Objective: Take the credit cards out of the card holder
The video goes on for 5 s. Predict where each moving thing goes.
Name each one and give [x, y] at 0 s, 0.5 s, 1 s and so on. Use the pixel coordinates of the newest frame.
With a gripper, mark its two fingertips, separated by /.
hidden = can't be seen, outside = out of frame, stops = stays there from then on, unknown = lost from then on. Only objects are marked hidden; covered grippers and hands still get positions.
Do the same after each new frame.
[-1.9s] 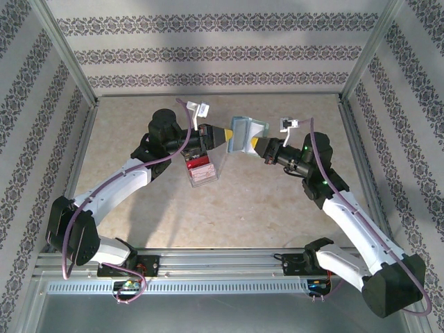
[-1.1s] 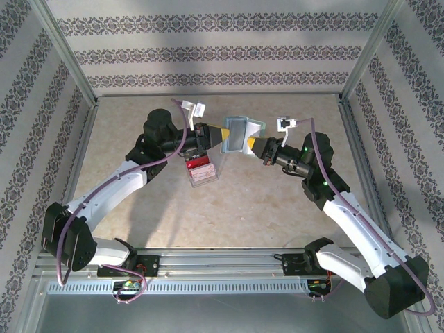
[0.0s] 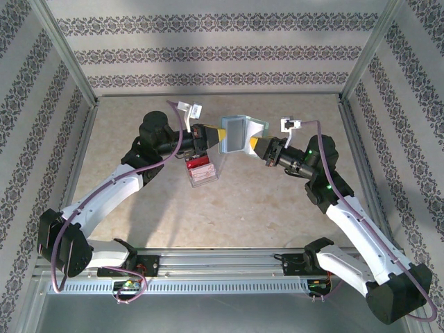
teal card holder: [243, 135] [243, 135] [243, 135] [243, 136] [243, 136] [242, 137] [239, 141] [239, 144] stops
black VIP card: [254, 137] [254, 137] [255, 137] [254, 137] [252, 138] [251, 139] [248, 143] [245, 146] stops
robot's left gripper: [225, 132]/[225, 132] [225, 132]/[225, 132] [225, 132]/[225, 132] [224, 133]/[224, 133] [224, 134]/[224, 134] [223, 135]/[223, 135] [221, 139]/[221, 139] [226, 141]/[226, 141] stops
robot's right gripper: [250, 140]/[251, 140] [251, 140]/[252, 139] [251, 139]/[252, 139] [251, 140]/[252, 140] [251, 140]/[252, 140] [251, 141]/[252, 141] [248, 144]/[249, 144] [245, 146]/[246, 146] [243, 148]/[244, 148] [245, 146]/[246, 146] [248, 146]/[249, 146]

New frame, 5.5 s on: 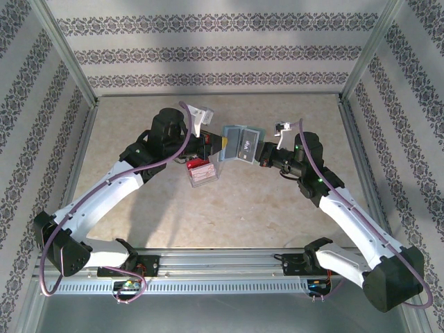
teal card holder: [241, 144] [242, 144] [243, 147] [242, 164] [239, 186] [236, 193] [233, 198] [228, 200] stops
black VIP card: [248, 146] [248, 146] [249, 149] [248, 165] [246, 186] [244, 193] [240, 197] [234, 198] stops
robot's left gripper: [225, 141]/[225, 141] [226, 141]/[226, 141] [226, 142]/[226, 142] [225, 163]/[225, 163] [223, 187]/[223, 187] [223, 193]/[223, 193] [216, 196]/[216, 196] [204, 201]/[212, 199] [199, 193]/[209, 191] [212, 196]/[217, 195] [222, 195]/[228, 195]
robot's right gripper: [250, 146]/[250, 146] [251, 146]/[251, 146] [251, 147]/[252, 147] [253, 166]/[254, 166] [254, 189]/[256, 190] [252, 196]/[254, 197] [259, 197]/[264, 199] [257, 193]/[264, 194] [247, 188]/[254, 188] [238, 192]/[244, 192] [239, 191]/[243, 192]

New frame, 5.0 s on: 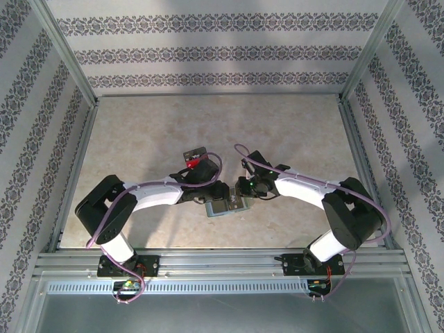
robot's left gripper: [222, 195]/[228, 195] [225, 199]/[230, 198] [225, 198]/[232, 197] [224, 199]/[232, 197] [224, 199]/[232, 197] [225, 198]/[233, 196] [222, 196]/[234, 190] [227, 191]/[234, 187] [215, 193]/[223, 191] [216, 195]/[222, 195] [216, 196]/[222, 195]
robot's right gripper: [239, 191]/[244, 192] [240, 195]/[243, 195] [240, 194]/[243, 195] [244, 191]/[250, 192] [244, 197]/[248, 197] [243, 196]/[246, 196] [241, 195]/[244, 196] [244, 198]/[247, 198] [248, 196]/[253, 197] [242, 197]/[247, 199] [239, 199]/[244, 200]

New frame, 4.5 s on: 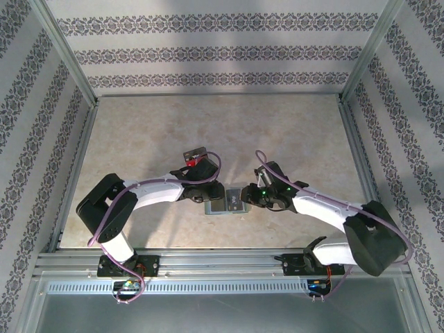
robot's left gripper: [216, 195]/[222, 195] [216, 196]/[222, 195] [216, 196]/[221, 195] [216, 196]/[221, 195] [216, 196]/[221, 195] [217, 195]/[223, 195] [224, 195]/[234, 193] [225, 198]/[238, 193] [223, 196]/[239, 190] stops
robot's right gripper: [242, 197]/[247, 199] [239, 199]/[244, 200] [239, 198]/[244, 200] [240, 197]/[245, 199] [238, 198]/[243, 199] [238, 197]/[239, 198] stops

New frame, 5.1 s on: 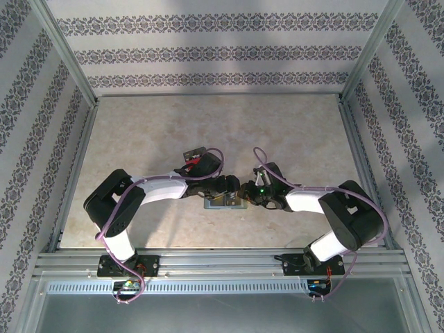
robot's left gripper: [224, 194]/[238, 189] [223, 193]/[236, 189] [215, 192]/[226, 190] [219, 192]/[228, 190] [227, 194]/[234, 192] [229, 194]/[233, 193] [229, 195]/[230, 195] stops
robot's right gripper: [237, 194]/[241, 196] [241, 197]/[245, 198] [246, 198]/[250, 199] [244, 199]/[246, 200] [242, 198]/[243, 198] [242, 198]/[243, 198] [242, 198]/[244, 198] [243, 198]/[244, 198] [249, 200]/[251, 200] [245, 195]/[247, 196] [238, 196]/[239, 197]

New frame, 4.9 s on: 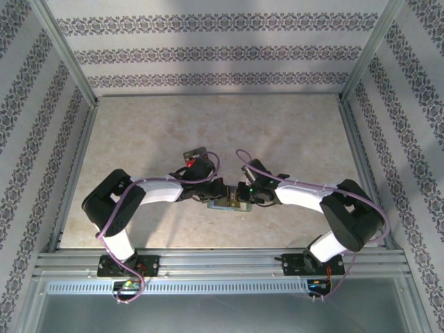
teal card holder: [230, 198] [230, 198] [230, 198] [236, 197] [240, 196] stops
black VIP card: [233, 196] [231, 196] [227, 196] [222, 186] [214, 172] [202, 152] [196, 142] [194, 147] [195, 150] [195, 153] [195, 154]
robot's left gripper: [227, 194]/[227, 194] [225, 195]/[225, 195] [223, 193]/[223, 193] [221, 187]/[221, 187] [212, 169]/[212, 169] [201, 150]/[201, 150] [196, 143]/[196, 143] [195, 146]/[195, 146] [195, 151]/[195, 151] stops
robot's right gripper: [238, 196]/[240, 196] [237, 197]/[239, 197] [239, 196]/[241, 197] [243, 196]/[245, 196] [253, 195]/[256, 196] [254, 187]/[260, 188] [269, 180]/[275, 181] [274, 181]/[281, 183] [280, 180]/[287, 183] stops

